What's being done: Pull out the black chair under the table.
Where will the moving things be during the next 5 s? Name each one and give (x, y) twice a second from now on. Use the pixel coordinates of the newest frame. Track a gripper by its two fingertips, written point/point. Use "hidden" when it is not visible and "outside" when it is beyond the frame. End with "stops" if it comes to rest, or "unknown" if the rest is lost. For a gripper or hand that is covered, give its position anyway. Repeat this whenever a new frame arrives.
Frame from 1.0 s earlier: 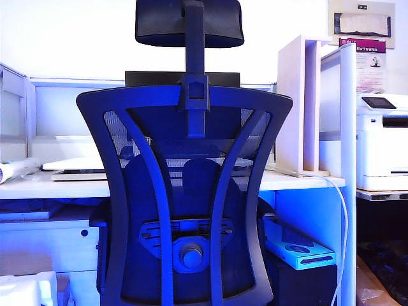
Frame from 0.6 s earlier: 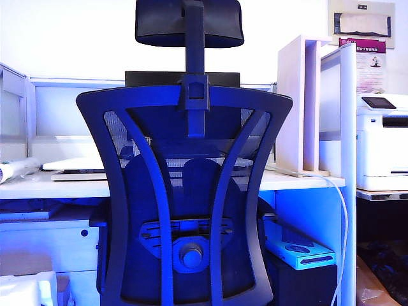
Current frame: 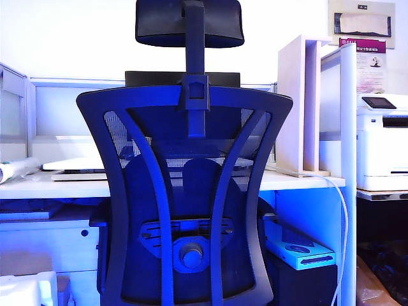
black mesh office chair: (186, 167) (186, 167) (186, 167) (186, 167) (186, 167) (186, 167) (188, 167) (192, 168) (196, 170) (200, 171) (210, 174)
robot's right gripper: outside outside outside outside/(265, 12) (186, 22)/(214, 42) (186, 41)/(198, 48) (186, 40)/(199, 47) (188, 32)/(200, 38) (184, 21)/(196, 29) (187, 8)/(200, 16) outside

